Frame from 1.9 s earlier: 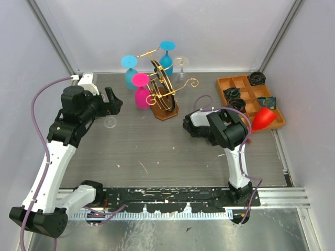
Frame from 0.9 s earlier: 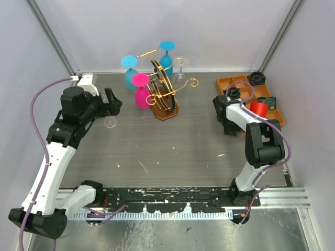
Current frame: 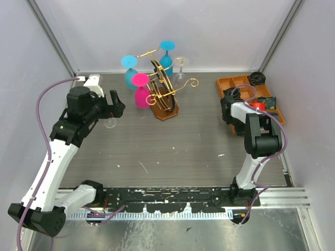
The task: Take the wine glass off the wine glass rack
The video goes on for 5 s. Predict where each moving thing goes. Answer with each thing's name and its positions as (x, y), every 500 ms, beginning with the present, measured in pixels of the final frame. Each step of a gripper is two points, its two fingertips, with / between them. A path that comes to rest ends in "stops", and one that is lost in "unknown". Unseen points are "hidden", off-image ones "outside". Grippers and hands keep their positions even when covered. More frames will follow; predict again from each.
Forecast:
red wine glass: (256, 114) (255, 114) (253, 112) (253, 110) (253, 108) (226, 98) (210, 88) (209, 86) (213, 86) stops
robot's right gripper: (250, 136)/(257, 135) (242, 130)/(254, 129) (247, 105)/(265, 108) (251, 111)/(267, 114) (251, 96)/(267, 101) (221, 87)/(235, 89) (198, 83)/(212, 81) (203, 80)/(216, 79) (206, 82)/(222, 81) (210, 82)/(228, 81) (210, 44)/(218, 45)

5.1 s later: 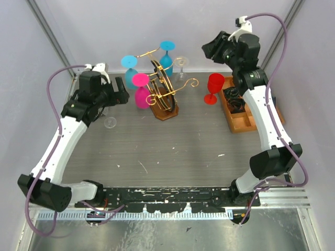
pink wine glass: (142, 92) (142, 91) (139, 91) (133, 89) (129, 88) (128, 90) (132, 84) (135, 83) (131, 89) (129, 96) (127, 101)
clear wine glass: (181, 73) (181, 73) (182, 73) (181, 73) (177, 75) (173, 76) (171, 77) (173, 76) (176, 75) (181, 75) (171, 73)
blue wine glass: (166, 59) (167, 59) (168, 59) (165, 60) (161, 61) (159, 62) (160, 62) (160, 62) (161, 62) (167, 62) (163, 59)
light blue wine glass: (131, 73) (131, 73) (132, 71) (130, 72) (125, 75) (123, 75) (123, 72) (123, 71) (123, 70) (131, 68) (126, 71)
gold rack with wooden base: (162, 89) (162, 89) (163, 88) (161, 89) (157, 91) (155, 91) (154, 90) (153, 89) (153, 89) (157, 89) (158, 88)
robot's left gripper: (110, 97)/(128, 95) (126, 86)/(137, 78) (136, 78)/(136, 78) (130, 74)/(130, 74) (127, 76)/(127, 76) (126, 79)/(126, 79) (127, 71)/(127, 71) (132, 72)/(132, 72) (128, 78)/(128, 78) (127, 86)/(127, 86) (126, 92)/(126, 92)
robot's right gripper: (203, 47)/(210, 49) (196, 58)/(204, 60) (196, 61)/(205, 63) (195, 57)/(201, 61) (187, 56)/(191, 60) (178, 59)/(182, 63) (177, 60)/(181, 64) (174, 62)/(174, 62) (177, 61)/(177, 61) (183, 59)/(183, 60) (170, 60)/(170, 60)

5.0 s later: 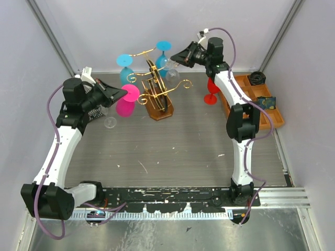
pink wine glass: (127, 101) (123, 107) (118, 113) (116, 120) (114, 122) (130, 131) (136, 138) (146, 134) (151, 133) (153, 133) (157, 135)
clear wine glass: (172, 73) (183, 77) (198, 80) (211, 84) (214, 85) (214, 85) (214, 85) (214, 85) (214, 84) (214, 84) (217, 83)
robot's left gripper: (126, 91)/(126, 91) (125, 96)/(125, 96) (116, 104)/(116, 104) (129, 118)/(129, 118) (132, 133)/(132, 133) (147, 144)/(147, 144) (155, 149)/(155, 149) (156, 149)/(156, 149) (159, 145)/(160, 147) (162, 142)/(165, 147) (167, 140)/(171, 148)
robot's right gripper: (171, 59)/(171, 59) (174, 66)/(175, 66) (188, 73)/(188, 73) (201, 74)/(201, 74) (204, 76)/(204, 76) (204, 76)/(205, 76) (204, 76)/(205, 76) (205, 76)/(205, 76) (204, 76)/(204, 76) (205, 74)/(205, 74) (207, 73)/(207, 73)

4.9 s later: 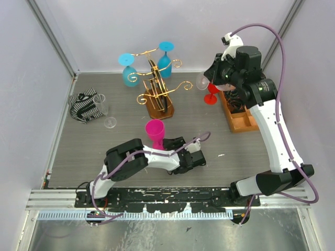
clear wine glass: (216, 83) (219, 83) (219, 75) (199, 65) (169, 73) (151, 85) (151, 82) (149, 82) (141, 86) (119, 108) (121, 126)
robot's left gripper: (164, 140)/(169, 147) (185, 152)/(190, 162) (189, 144)/(197, 155) (137, 76)/(154, 80) (143, 61)/(151, 53) (145, 65)/(152, 57) (128, 68)/(138, 58) (144, 75)/(154, 66) (148, 75)/(156, 68) (109, 90)/(123, 86) (114, 115)/(130, 116)
robot's right gripper: (206, 73)/(206, 73) (208, 73)/(208, 73) (210, 70)/(210, 70) (191, 72)/(191, 72) (167, 95)/(167, 95) (150, 106)/(150, 106) (150, 105)/(150, 105) (148, 106)/(148, 105) (148, 108)/(147, 103) (162, 100)/(172, 72) (162, 52)/(181, 44)

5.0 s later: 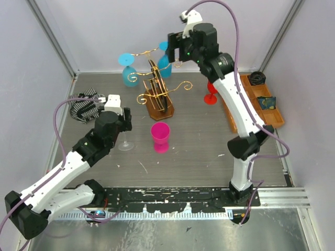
clear wine glass: (122, 128) (123, 127) (125, 126) (127, 127) (129, 127) (130, 130) stops
blue wine glass: (165, 60) (165, 60) (165, 60) (165, 60) (165, 60) (165, 60) (164, 60) (166, 55) (168, 52) (166, 47) (162, 55)
robot's left gripper: (113, 114)/(129, 115) (113, 115)/(128, 114) (116, 117)/(130, 116) (119, 117)/(133, 116) (119, 118)/(133, 116) (119, 120)/(138, 119) (118, 121)/(137, 119) (119, 121)/(138, 119) (116, 120)/(136, 118) stops
robot's right gripper: (165, 52)/(183, 47) (179, 40)/(191, 44) (180, 38)/(188, 44) (178, 39)/(184, 45) (177, 41)/(182, 47) (173, 47)/(177, 52) (170, 48)/(171, 51) (171, 48)/(171, 48) (174, 47)/(174, 47) (172, 40)/(172, 40) (167, 50)/(167, 50)

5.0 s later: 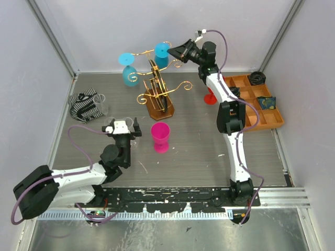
blue wine glass: (162, 56) (172, 56) (182, 54) (195, 49) (224, 66) (238, 95) (230, 106) (222, 109) (219, 112) stops
light blue wine glass: (129, 70) (134, 66) (139, 63) (142, 62) stops
robot's left gripper: (115, 119)/(135, 117) (112, 118)/(132, 116) (112, 117)/(132, 115) (110, 117)/(131, 115) (104, 112)/(125, 110) (104, 115)/(125, 113) (102, 116)/(123, 113) (101, 116)/(122, 113) (98, 116)/(119, 113) stops
robot's right gripper: (167, 52)/(167, 52) (171, 45)/(171, 46) (189, 49)/(189, 49) (198, 41)/(198, 41) (202, 68)/(202, 68) (219, 111)/(219, 111) (214, 123)/(215, 123) (208, 125)/(208, 125) (208, 127)/(208, 127) (204, 129)/(206, 125) (201, 129)/(207, 119)

